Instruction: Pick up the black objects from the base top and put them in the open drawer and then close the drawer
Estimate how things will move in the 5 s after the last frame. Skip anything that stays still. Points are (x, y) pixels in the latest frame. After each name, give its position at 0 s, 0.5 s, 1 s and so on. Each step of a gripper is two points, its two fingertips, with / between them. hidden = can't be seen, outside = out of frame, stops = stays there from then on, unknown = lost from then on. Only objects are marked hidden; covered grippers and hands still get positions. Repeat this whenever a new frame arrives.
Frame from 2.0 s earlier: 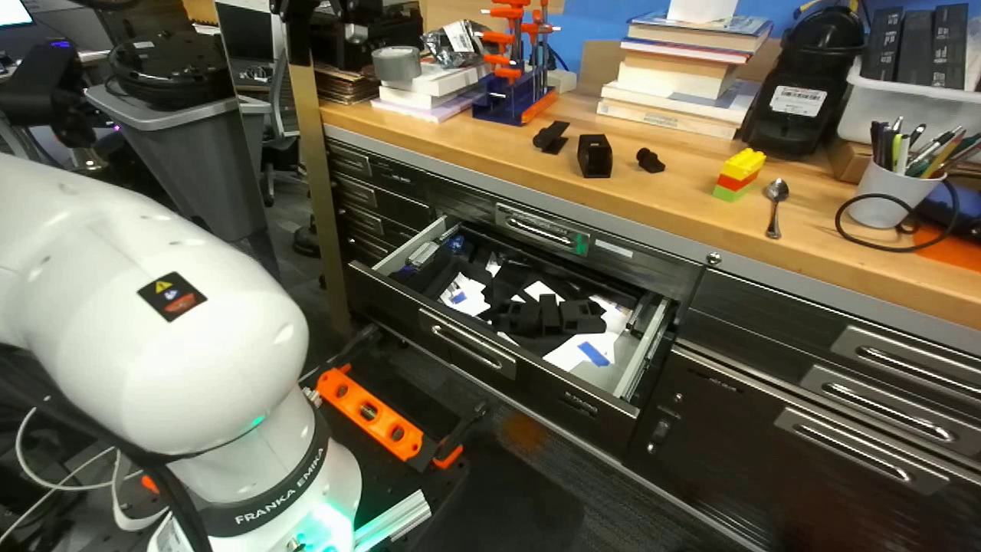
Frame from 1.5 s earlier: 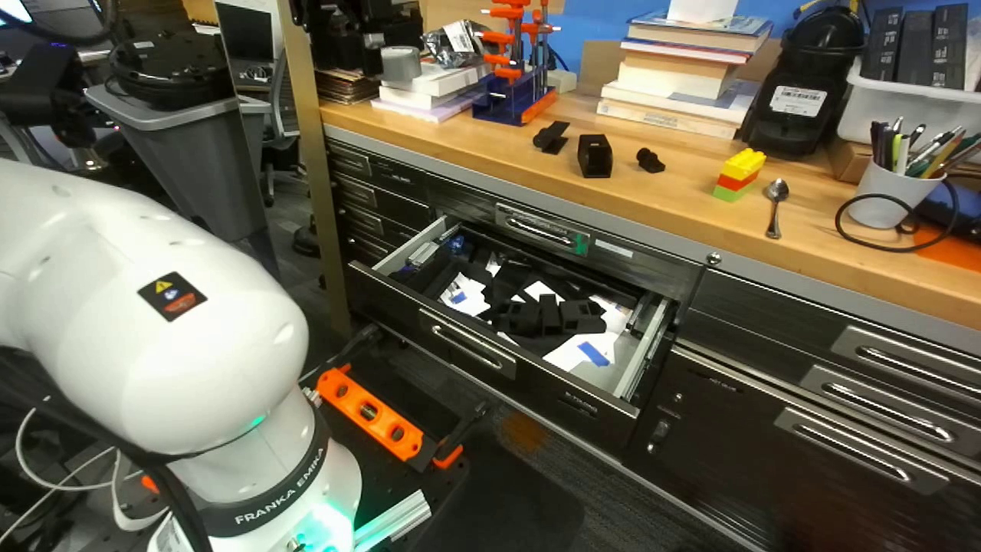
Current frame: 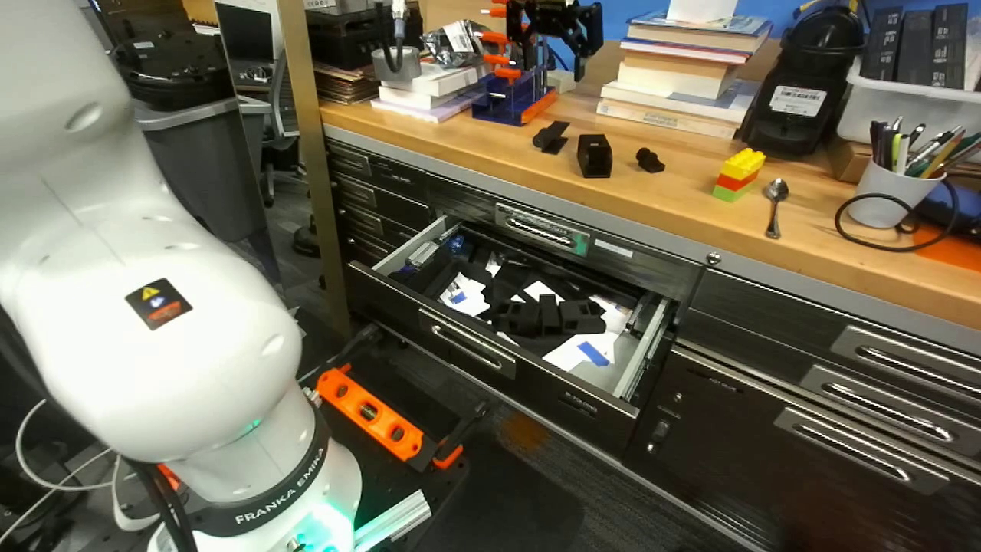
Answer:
gripper: (579, 78)/(532, 69) (574, 102)/(528, 95) (568, 124)/(524, 114) (560, 137)/(517, 124) (562, 134)/(521, 121) (567, 120)/(525, 109) (575, 122)/(532, 114) (573, 140)/(531, 131) (572, 148)/(538, 140) (565, 146)/(546, 141) (558, 144)/(539, 138)

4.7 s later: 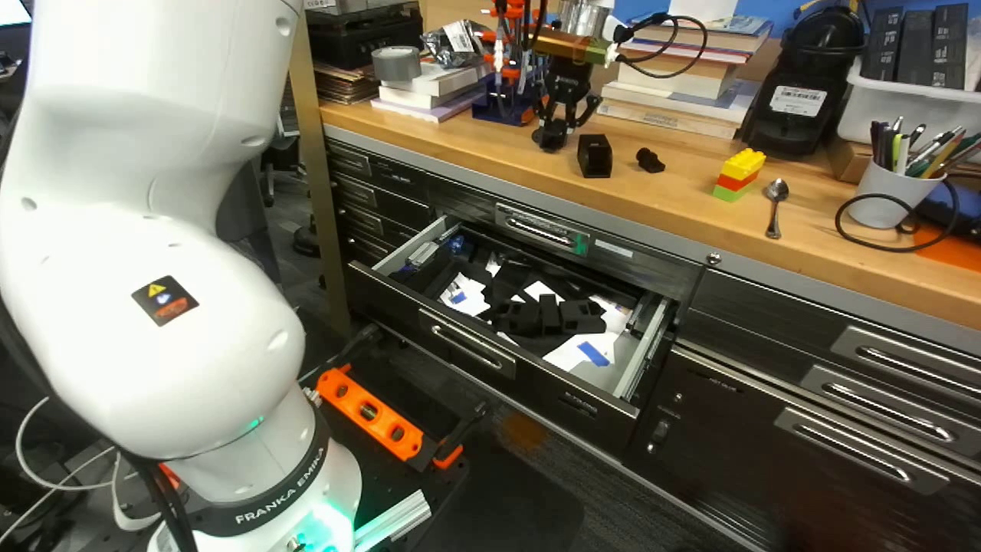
flat black plastic bracket: (549, 135) (536, 138) (507, 176) (497, 224) (490, 251) (484, 276) (479, 283) stops
gripper: (565, 146)/(545, 141) (552, 150)/(532, 143) (520, 192)/(501, 183) (508, 237)/(490, 227) (511, 269)/(494, 259) (508, 284)/(492, 274) (508, 291)/(483, 275) (519, 270)/(485, 246) (533, 197)/(494, 175) (561, 120)/(512, 113) (594, 96)/(539, 101)

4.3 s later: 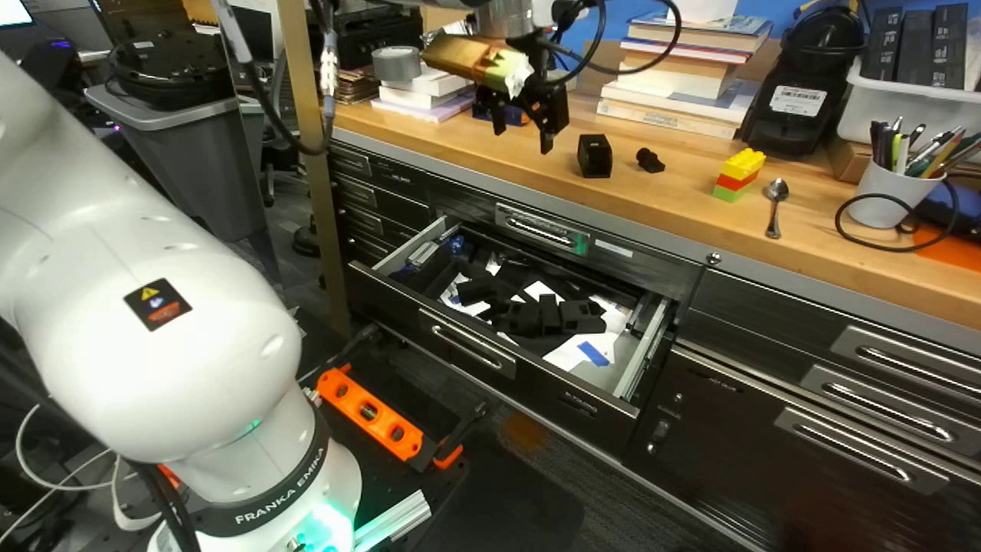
boxy black plastic part: (595, 155) (595, 155) (595, 155) (595, 155) (595, 155) (595, 155) (589, 154) (575, 158) (551, 176) (526, 214) (532, 248)
gripper: (547, 150)/(503, 134) (579, 102)/(526, 102) (612, 103)/(556, 108) (629, 139)/(576, 138) (624, 163)/(573, 158) (612, 169)/(567, 164) (603, 171)/(573, 168) (592, 174)/(562, 167) (561, 197)/(533, 182) (532, 241)/(511, 219) (535, 268)/(520, 243)

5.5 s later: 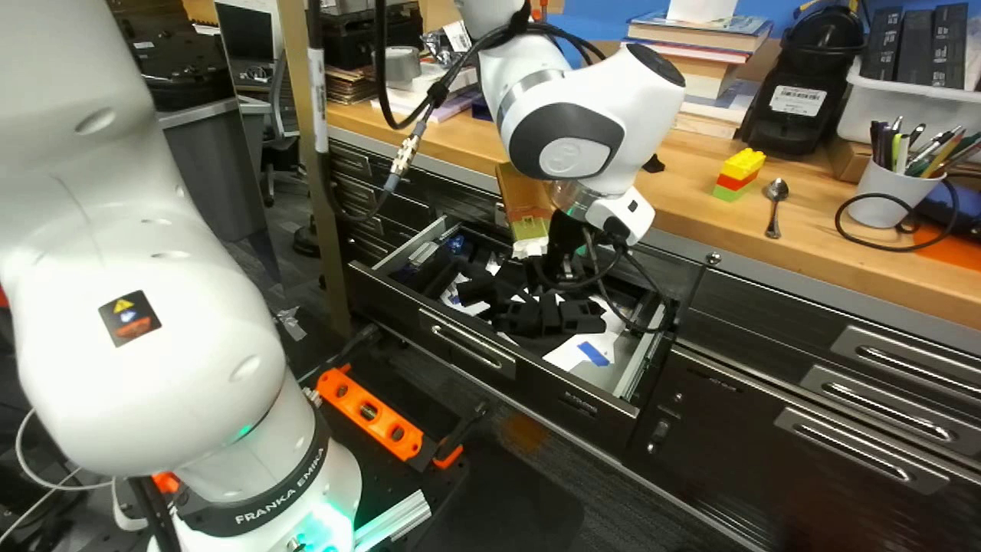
boxy black plastic part: (541, 276) (553, 294) (565, 312) (575, 328) (578, 336) (581, 343) stops
gripper: (537, 296)/(529, 270) (548, 317)/(545, 291) (562, 332)/(563, 306) (563, 346)/(566, 322) (566, 350)/(570, 316) (572, 315)/(570, 275) (584, 230)/(571, 190) (591, 133)/(564, 105) (615, 113)/(582, 94) (641, 139)/(608, 121) (655, 162)/(622, 144)

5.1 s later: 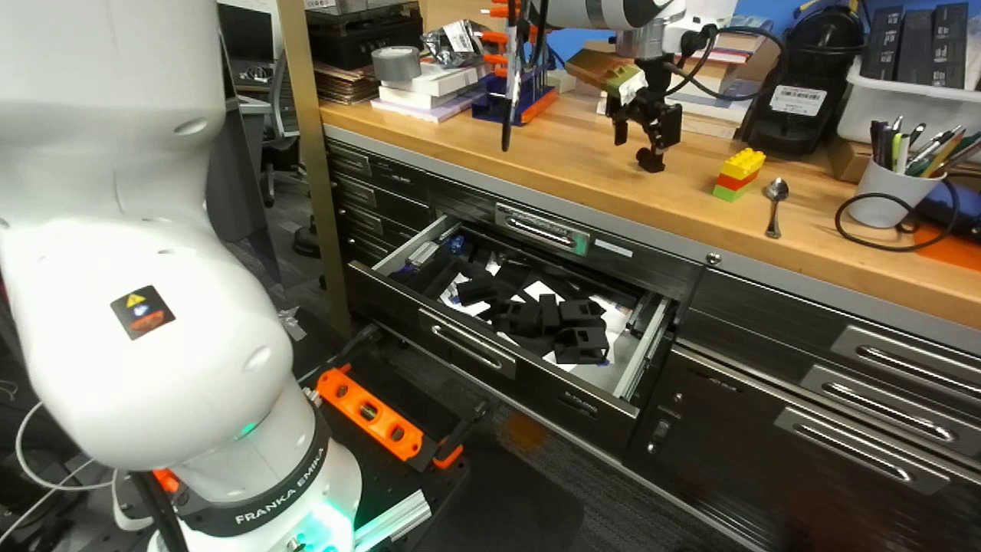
small black plastic clip: (650, 159) (650, 159) (650, 159) (651, 159) (647, 161) (614, 176) (563, 208) (520, 240) (503, 262) (504, 279) (509, 288)
gripper: (655, 164)/(622, 146) (661, 166)/(627, 146) (664, 164)/(633, 145) (657, 168)/(642, 159) (655, 168)/(641, 160) (622, 177)/(610, 168) (561, 216)/(554, 203) (523, 251)/(516, 239) (506, 263)/(500, 251) (509, 277)/(503, 263) (516, 279)/(511, 266)

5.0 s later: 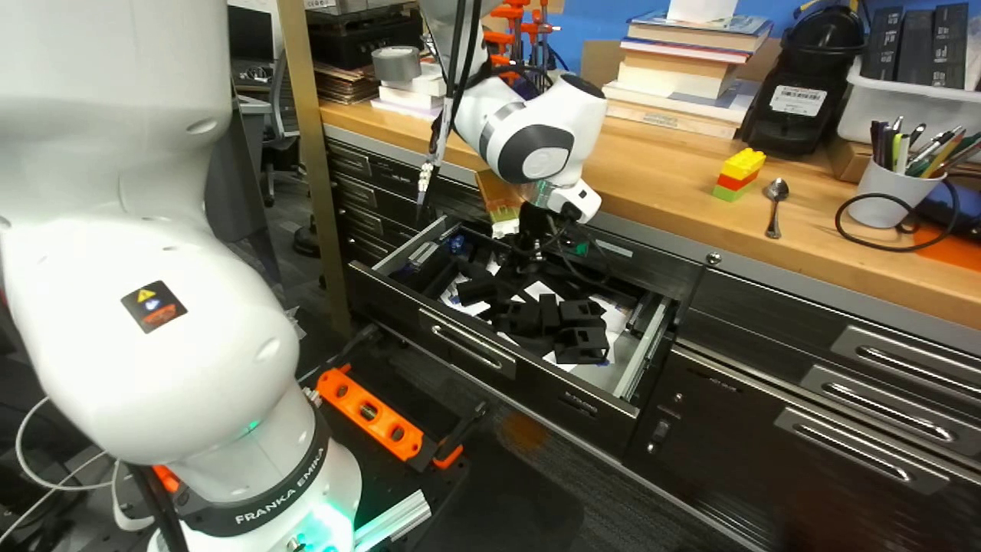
boxy black plastic part: (581, 343) (581, 343) (581, 343) (581, 343) (581, 343) (581, 343) (581, 343) (584, 339) (593, 326) (602, 313) (607, 305)
black drawer with metal handle: (513, 317) (513, 317) (513, 317) (513, 317) (513, 317) (513, 317) (513, 317) (517, 314) (526, 303) (535, 292) (541, 285)
gripper: (516, 279)/(511, 266) (521, 285)/(510, 259) (509, 290)/(506, 256) (482, 310)/(499, 277) (473, 318)/(501, 289) (460, 341)/(495, 320) (463, 342)/(495, 321) (478, 349)/(505, 327) (496, 342)/(520, 314) (510, 323)/(530, 291) (515, 310)/(531, 275)

